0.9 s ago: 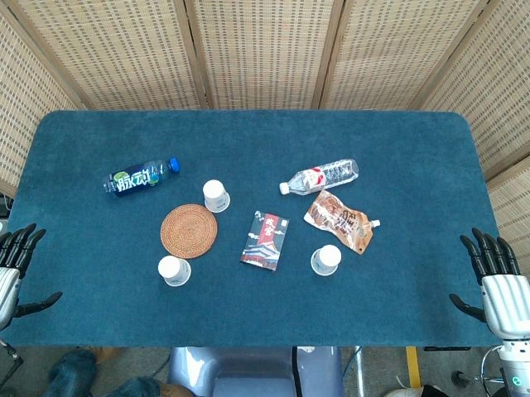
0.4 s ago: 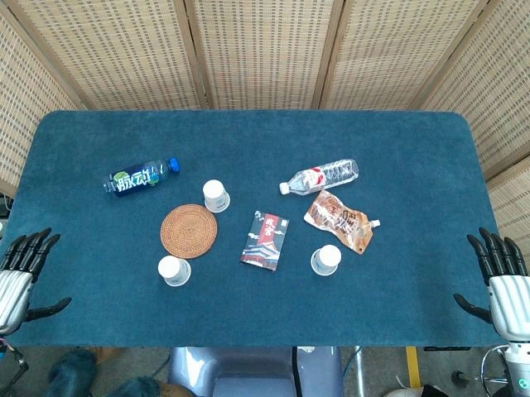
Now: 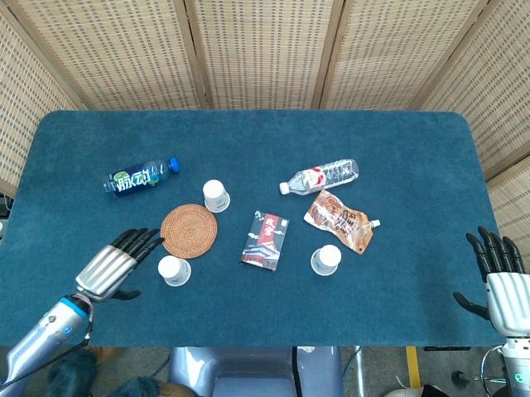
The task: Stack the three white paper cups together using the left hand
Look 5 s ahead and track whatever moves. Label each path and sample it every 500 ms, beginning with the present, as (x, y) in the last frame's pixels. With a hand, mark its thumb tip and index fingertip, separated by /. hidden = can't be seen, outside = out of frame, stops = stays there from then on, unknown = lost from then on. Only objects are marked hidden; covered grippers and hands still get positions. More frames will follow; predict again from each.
white paper cup: (174, 270) (174, 270) (173, 270) (188, 217) (203, 185) (210, 183) (215, 194) stops
left robot hand: (140, 293)/(164, 239) (162, 284)/(185, 249) (161, 282)/(176, 258) (179, 230)/(188, 203) (198, 195)/(203, 169) (204, 192)/(210, 167) (212, 204)/(233, 150) (238, 228)/(270, 178) (295, 249)/(328, 222) (319, 262)/(354, 241) (319, 254)/(345, 239)
right robot hand: (454, 294)/(466, 234) (455, 293)/(468, 233) (456, 292)/(470, 232) (458, 288)/(474, 228) (469, 282)/(490, 223) (473, 281)/(496, 221) (473, 281)/(495, 222) (473, 281)/(496, 222) (486, 278)/(514, 219) (495, 276)/(528, 218) (492, 277)/(524, 218)

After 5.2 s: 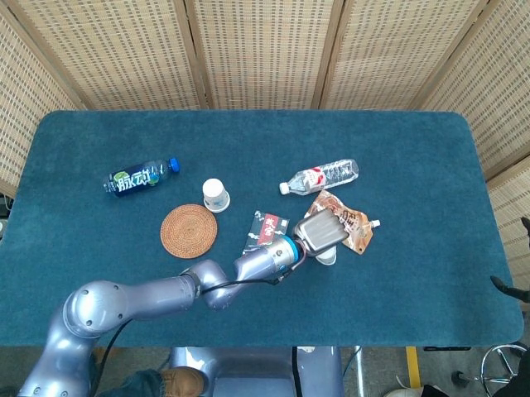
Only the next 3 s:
white paper cup: (326, 250) (271, 179) (203, 167) (203, 176) (212, 179) (213, 186) (214, 192)
left robot hand: (320, 251)/(340, 238) (258, 187)/(277, 164) (197, 177)/(202, 151) (198, 185)/(202, 160) (206, 189)/(212, 160) (202, 192)/(219, 143) (180, 189)/(191, 130)
right robot hand: (491, 277)/(522, 218) (479, 279)/(504, 220) (466, 280)/(486, 220) stops

